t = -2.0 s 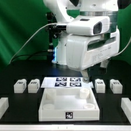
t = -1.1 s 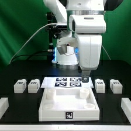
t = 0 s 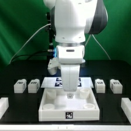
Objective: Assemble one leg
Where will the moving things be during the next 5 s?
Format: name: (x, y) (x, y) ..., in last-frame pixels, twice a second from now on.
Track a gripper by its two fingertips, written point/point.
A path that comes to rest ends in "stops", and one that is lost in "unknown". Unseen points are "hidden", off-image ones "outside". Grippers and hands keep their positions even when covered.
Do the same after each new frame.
white square tabletop: (69, 104) (69, 104) (69, 104) (67, 104) (67, 104) (75, 107) (96, 113) (100, 114) stops
gripper: (70, 97)/(69, 88) (70, 97)/(70, 88) (66, 98)/(67, 89) (66, 94)/(66, 93) (66, 94)/(66, 93) (72, 96)/(72, 95) (92, 102)/(92, 102) (95, 104)/(95, 103) (96, 107)/(94, 100) (96, 109)/(94, 99) (95, 108)/(94, 98)

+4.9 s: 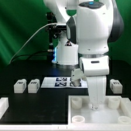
white table leg with tags: (116, 86) (116, 86) (116, 86) (116, 86) (116, 86) (116, 86) (116, 86) (116, 86) (118, 86) (117, 84) (116, 72)
gripper: (96, 109)/(93, 99) (97, 93)/(105, 86) (100, 90)/(118, 85) (108, 87)/(128, 84) (112, 79)/(130, 79) (111, 81)/(130, 81) (111, 84)/(128, 84) (111, 85)/(126, 85) (114, 85)/(122, 85) (114, 85)/(122, 85) (114, 71)/(123, 70)

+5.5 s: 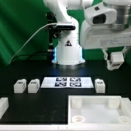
white table leg with tags: (115, 61) (119, 62) (118, 65) (125, 90) (127, 102) (125, 106) stops
gripper: (110, 60)/(120, 59) (112, 58)/(124, 57) (111, 62)/(123, 61) (120, 91)/outside (119, 96)/(130, 94) (117, 103)/(128, 101) (118, 103)/(130, 102) (109, 105)/outside (109, 105)/outside (110, 93)/outside (111, 97)/outside

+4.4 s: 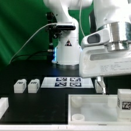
white table leg with tags: (125, 106) (125, 106) (125, 106) (124, 106) (123, 106) (123, 107) (125, 108) (127, 108) (127, 108) (125, 108) (124, 108)
gripper: (109, 95)/outside (111, 95)/outside (109, 98)/outside (112, 99)/outside (116, 98)/(129, 98) (120, 99)/(128, 102) (124, 98)/(129, 104) (116, 98)/outside (110, 100)/outside (113, 103)/outside (120, 102)/(130, 105)

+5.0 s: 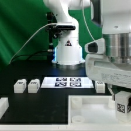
gripper: (120, 102)/(130, 105) (126, 102)/(128, 108) (122, 99)/outside (116, 101)/outside (116, 105)/outside (121, 104)/outside (125, 104)/(126, 110) (125, 102)/(127, 113) (116, 101)/outside (114, 102)/outside (123, 102)/outside

